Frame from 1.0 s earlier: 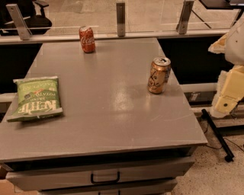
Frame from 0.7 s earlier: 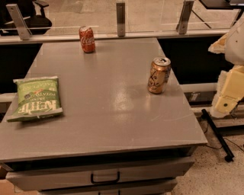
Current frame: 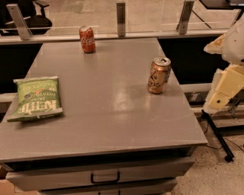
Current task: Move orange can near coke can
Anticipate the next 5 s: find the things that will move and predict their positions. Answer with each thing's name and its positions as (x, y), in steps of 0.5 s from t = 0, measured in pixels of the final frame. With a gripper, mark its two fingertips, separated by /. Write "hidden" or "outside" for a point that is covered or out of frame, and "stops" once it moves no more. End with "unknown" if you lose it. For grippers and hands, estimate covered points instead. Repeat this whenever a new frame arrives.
orange can: (159, 75) (159, 75) (159, 75) (159, 75) (158, 75) (157, 75) (156, 72) (164, 61) (163, 60) (145, 55) (127, 51)
robot gripper: (208, 111)/(205, 50) (197, 108)/(198, 53) (182, 105)/(188, 58) (165, 97)/(176, 57) (153, 90)/(166, 57) (144, 83)/(157, 59) (144, 72)/(150, 61) (152, 59)/(157, 48) (152, 58)/(156, 47) (134, 54)/(139, 43) (116, 49)/(122, 39)

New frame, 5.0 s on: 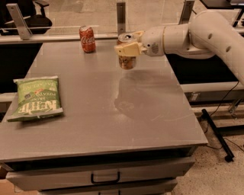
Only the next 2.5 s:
orange can: (127, 51) (116, 46) (105, 42) (97, 39) (96, 41) (95, 43)
robot gripper: (116, 49)/(122, 39) (105, 44)/(112, 35) (94, 39)/(101, 31) (86, 37)/(94, 28) (85, 41)/(97, 27) (83, 44)/(99, 27)

